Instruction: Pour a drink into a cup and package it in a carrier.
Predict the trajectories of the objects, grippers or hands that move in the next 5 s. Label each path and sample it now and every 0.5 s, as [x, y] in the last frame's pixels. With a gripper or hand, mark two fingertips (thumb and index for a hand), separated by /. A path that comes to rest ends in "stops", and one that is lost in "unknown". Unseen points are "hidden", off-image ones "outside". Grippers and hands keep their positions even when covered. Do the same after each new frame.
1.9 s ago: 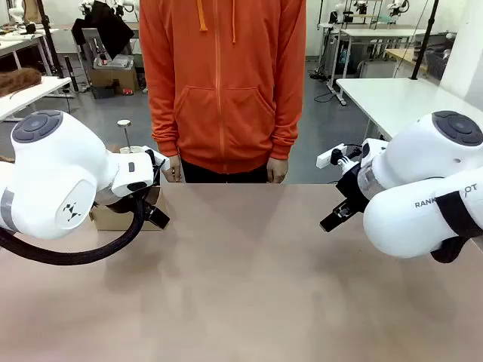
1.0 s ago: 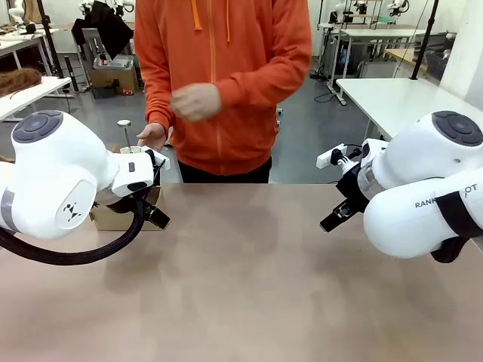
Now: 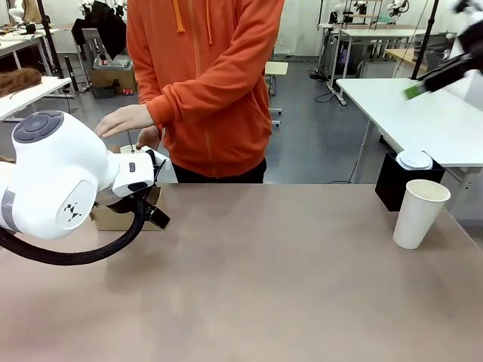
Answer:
glass French press: [136, 167] [136, 167] [136, 167] [136, 167] [136, 167] [136, 167] [136, 167] [157, 148] [179, 122] [179, 126] [180, 133]
hand on the left: [137, 146]/[142, 155] [137, 146]/[142, 155] [138, 146]/[142, 156] [139, 146]/[142, 157] [140, 147]/[143, 157] [140, 148]/[143, 157] [141, 148]/[144, 158] [157, 130]/[156, 141] [178, 100]/[171, 114] [178, 103]/[169, 115] [177, 109]/[169, 122]
hand on the right: [108, 132]/[96, 137] [112, 136]/[98, 140] [114, 139]/[100, 142] [117, 142]/[103, 145] [119, 146]/[105, 149] [121, 147]/[106, 147] [123, 148]/[108, 144] [147, 120]/[133, 120] [173, 90]/[161, 91] [174, 93]/[161, 94] [175, 99]/[161, 102]
robot's right gripper: [420, 83]/[406, 93] [481, 111]/outside [474, 155]/[481, 168] [475, 153]/[481, 165] [455, 174]/[459, 189] [451, 192]/[455, 209] [435, 197]/[441, 214] [424, 203]/[431, 220] [409, 205]/[416, 222] [402, 206]/[408, 221] [400, 205]/[406, 219]

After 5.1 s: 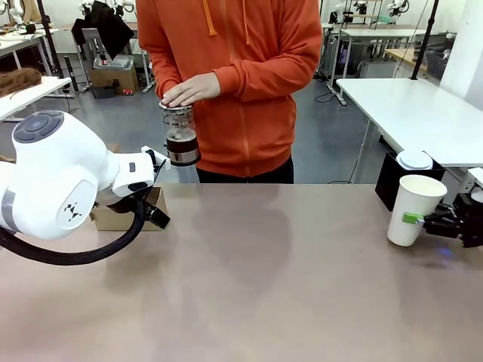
glass French press: [180, 134] [194, 128] [228, 124] [255, 123] [267, 130] [271, 131] [274, 129] [276, 128] [278, 127] [277, 132] [267, 145]
white paper cup: [414, 210] [345, 170] [307, 164] [303, 170] stops
hand on the left: [177, 110]/[169, 123] [190, 103]/[182, 115] [220, 93]/[214, 115] [244, 92]/[241, 108] [266, 102]/[259, 111] [279, 105]/[272, 113] [285, 105]/[279, 112] [292, 103]/[287, 112] [297, 102]/[292, 112] [290, 107]/[285, 115] [256, 115]/[252, 127]
hand on the right: [175, 100]/[162, 103] [192, 93]/[180, 95] [238, 87]/[224, 86] [258, 83]/[261, 87] [274, 91]/[291, 106] [281, 99]/[304, 114] [285, 104]/[310, 120] [290, 105]/[314, 125] [294, 108]/[317, 130] [289, 106]/[315, 125] [260, 106]/[278, 109]
robot's right gripper: [396, 201]/[401, 215] [335, 164]/[330, 172] [302, 157]/[291, 163] [297, 165]/[286, 171] stops

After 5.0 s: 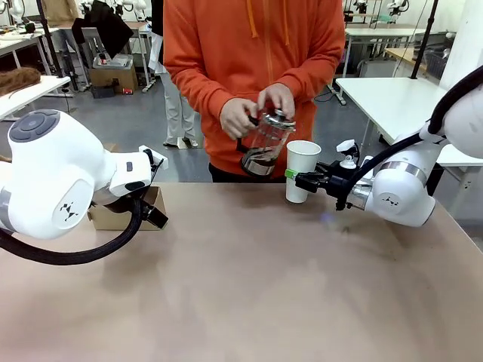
glass French press: [267, 145] [195, 159] [148, 168] [138, 170] stops
hand on the left: [256, 115]/[252, 127] [196, 131]/[195, 142] [155, 141]/[158, 152] [143, 143]/[148, 154] [188, 179]/[183, 183] [207, 180]/[202, 185] [241, 164]/[246, 170] [273, 165]/[276, 194] [288, 165]/[290, 203] stops
hand on the right: [260, 106]/[278, 109] [193, 126]/[190, 128] [176, 137]/[164, 142] [232, 136]/[230, 147] [297, 149]/[303, 157] [389, 145]/[413, 149] [397, 146]/[414, 153] [324, 139]/[332, 151] [290, 138]/[295, 152] [286, 143]/[292, 155] [286, 145]/[292, 156]

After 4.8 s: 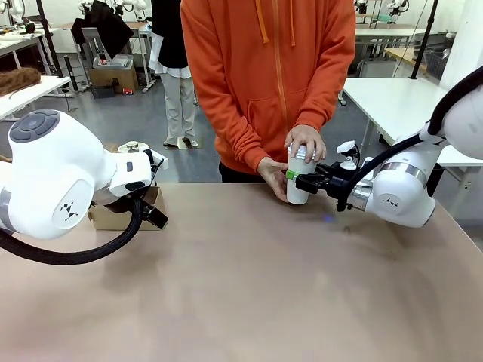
white paper cup: [302, 173] [302, 173] [301, 173] [301, 173] [301, 173] [305, 159] [312, 138] [320, 117] [327, 96] stops
white plastic lid: [304, 150] [305, 149] [305, 149] [305, 149] [305, 149] [309, 134] [316, 110] [324, 85] [332, 60] stops
hand on the left: [290, 166]/[289, 202] [288, 167]/[287, 201] [285, 166]/[287, 203] [201, 173]/[200, 185] [147, 146]/[147, 156] [142, 143]/[137, 148] outside outside outside outside [266, 124]/[270, 131]
hand on the right: [285, 146]/[292, 157] [286, 143]/[293, 155] [284, 137]/[295, 151] [298, 153]/[303, 163] [291, 160]/[296, 168] [286, 166]/[289, 173] outside outside outside outside outside
robot's left gripper: [165, 226]/[139, 209] [165, 226]/[139, 209] [165, 226]/[139, 209] [165, 226]/[139, 209] [165, 226]/[139, 209] [165, 226]/[139, 209] [165, 226]/[139, 209] [165, 226]/[139, 209] [165, 226]/[139, 209] [165, 225]/[139, 209] [147, 181]/[116, 168]
robot's right gripper: [298, 166]/[287, 173] [298, 166]/[287, 173] [297, 166]/[286, 173] [297, 166]/[286, 172] [297, 166]/[286, 172] [299, 161]/[288, 168] [315, 99]/[306, 105] [318, 91]/[308, 96] stops

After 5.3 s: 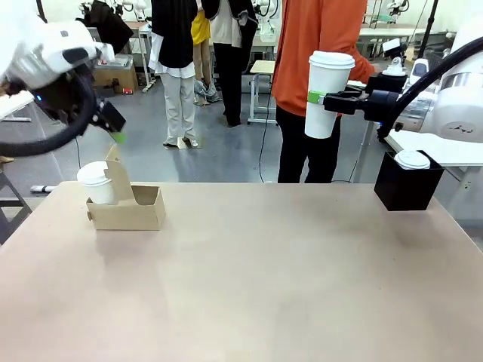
cardboard cup carrier: [125, 199] [125, 199] [125, 199] [125, 199] [123, 200] [122, 198] [151, 187] [177, 190] [200, 214] [223, 238] [232, 248]
white lidded paper cup: [102, 192] [102, 192] [102, 192] [102, 192] [100, 192] [99, 191] [125, 179] [150, 182] [175, 206] [200, 231] [210, 241]
hand on the left: outside outside outside outside outside outside outside outside outside [305, 110]/[303, 114] [294, 108]/[291, 112]
robot's left gripper: [122, 140]/[87, 131] [128, 143]/[94, 138] [124, 157]/[105, 154] [123, 155]/[108, 154] [116, 156]/[115, 156] [116, 153]/[115, 153] [124, 125]/[123, 125] [191, 142]/[190, 142] [233, 193]/[232, 193] [239, 205]/[238, 205] [252, 204]/[226, 202]

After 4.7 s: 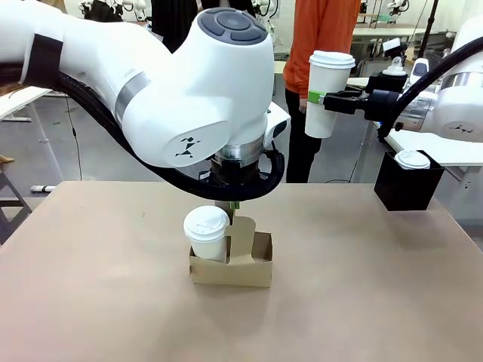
white paper cup: [327, 96] [327, 96] [312, 103] [289, 132] [281, 156] [282, 161] [274, 174] [265, 192] [260, 209] [258, 222] [256, 232]
white plastic lid: [332, 60] [332, 60] [317, 68] [293, 100] [283, 127] [286, 130] [279, 141] [267, 159] [261, 176] [258, 192] [257, 206]
hand on the left: [305, 110]/[303, 114] [287, 106]/[283, 110] [252, 95]/[248, 100] [234, 108]/[231, 112] [230, 113]/[227, 118] [228, 119]/[225, 123] [211, 135]/[208, 141] [201, 147]/[199, 153] [203, 156]/[201, 161] [207, 165]/[204, 171] [202, 176]/[198, 182]
hand on the right: outside outside outside [303, 105]/[305, 110] [298, 119]/[301, 125] [297, 128]/[300, 134] [286, 133]/[290, 139] [283, 140]/[284, 145] [287, 153]/[288, 159] [293, 165]/[296, 171] [297, 170]/[300, 176]
robot's left gripper: [239, 204]/[239, 204] [254, 202]/[223, 200] [252, 166]/[211, 165] [182, 146]/[150, 133] [127, 153]/[108, 137] [127, 157]/[111, 141] [120, 167]/[111, 149] [125, 170]/[117, 149] stops
robot's right gripper: [319, 90]/[309, 95] [319, 90]/[309, 95] [300, 98]/[297, 103] [275, 125]/[281, 134] [265, 154]/[273, 168] [265, 154]/[274, 168] [258, 164]/[274, 178] [243, 189]/[258, 202] [241, 204]/[257, 217] [238, 220]/[255, 235] [239, 232]/[258, 252]

